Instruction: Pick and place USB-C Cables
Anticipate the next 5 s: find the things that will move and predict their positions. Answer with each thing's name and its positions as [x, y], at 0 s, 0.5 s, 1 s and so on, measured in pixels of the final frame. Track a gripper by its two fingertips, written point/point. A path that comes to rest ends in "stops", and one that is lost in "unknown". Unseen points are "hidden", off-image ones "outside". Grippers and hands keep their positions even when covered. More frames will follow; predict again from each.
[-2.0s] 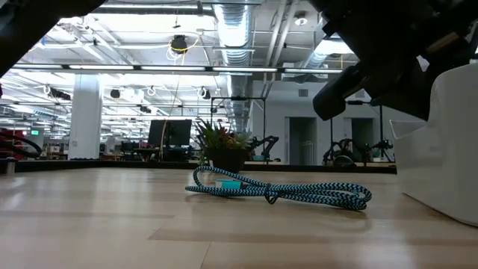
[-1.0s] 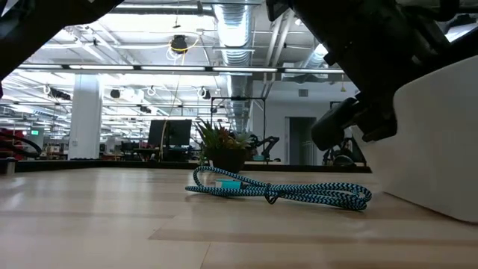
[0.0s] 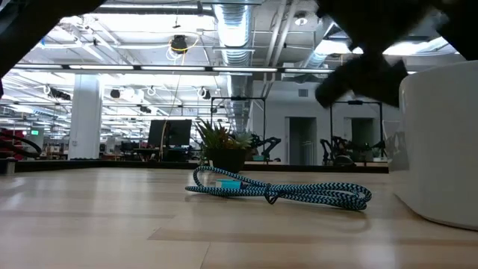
blue and black braided USB-C cable: [279, 191] [279, 191] [279, 191] [279, 191] [277, 189] [274, 186] [298, 145] [368, 51] hidden hidden [449, 35]
robot's left gripper: [459, 122]/outside [291, 9]/outside [275, 116]/[239, 111] [275, 170]/[249, 176] [263, 201]/[240, 210] [248, 204]/[247, 204] [278, 168]/[278, 168] [362, 50]/[362, 50] outside outside [465, 14]/[467, 13]

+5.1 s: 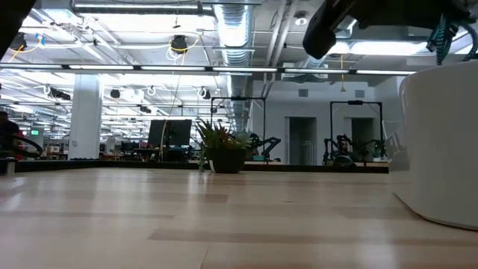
blue and black braided USB-C cable: [453, 37] [469, 31] [468, 40] [470, 53] hidden hidden [467, 108] hidden hidden hidden hidden
robot's left gripper: [462, 18]/[463, 17] outside [468, 74]/[469, 73] outside outside [462, 132]/[463, 132] [453, 140]/[466, 136] [440, 134]/[474, 121] outside outside outside

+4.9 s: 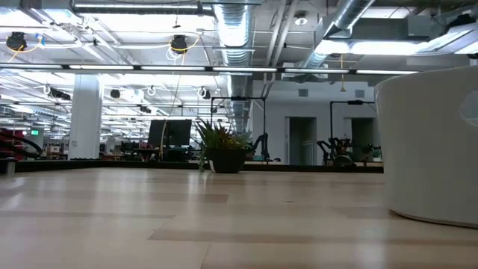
robot's left gripper: outside outside outside outside [110, 33]/[103, 14] [50, 8]/outside [28, 21]/outside stops
robot's right gripper: outside outside outside outside outside outside/[446, 40] [460, 55]/[430, 64] [420, 89]/[400, 93] [417, 106]/[398, 110] stops

